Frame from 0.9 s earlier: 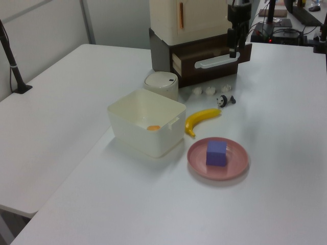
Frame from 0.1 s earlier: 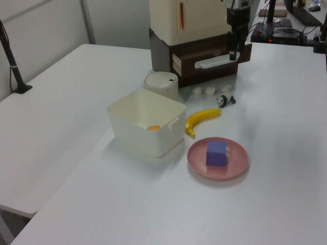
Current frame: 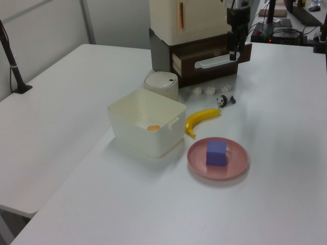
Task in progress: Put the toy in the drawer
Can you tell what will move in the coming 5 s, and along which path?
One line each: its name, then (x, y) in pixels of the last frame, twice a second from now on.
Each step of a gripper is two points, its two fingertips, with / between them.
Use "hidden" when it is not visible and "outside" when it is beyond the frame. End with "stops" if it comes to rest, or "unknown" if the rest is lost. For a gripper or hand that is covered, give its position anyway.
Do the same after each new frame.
black and white panda toy: (226, 101) (226, 101) (226, 101) (226, 101) (226, 101) (226, 101) (226, 101) (226, 101) (225, 102) (224, 96) (225, 67)
gripper: (241, 50)/(233, 59) (241, 50)/(233, 59) (241, 50)/(234, 60) (241, 53)/(235, 62) (242, 56)/(238, 64) (235, 69)/(237, 79) (229, 81)/(232, 91) (229, 90)/(233, 99) (228, 94)/(231, 100) (227, 93)/(230, 98) (229, 61)/(231, 66)

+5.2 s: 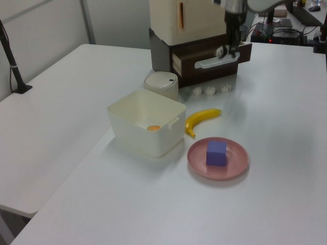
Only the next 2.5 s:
black and white panda toy: (226, 52) (225, 38) (223, 49) (222, 54) stops
gripper: (230, 46)/(232, 51) (232, 27)/(233, 33) (226, 42)/(227, 49) (225, 37)/(225, 47) (230, 41)/(230, 50) (232, 54)/(227, 62)

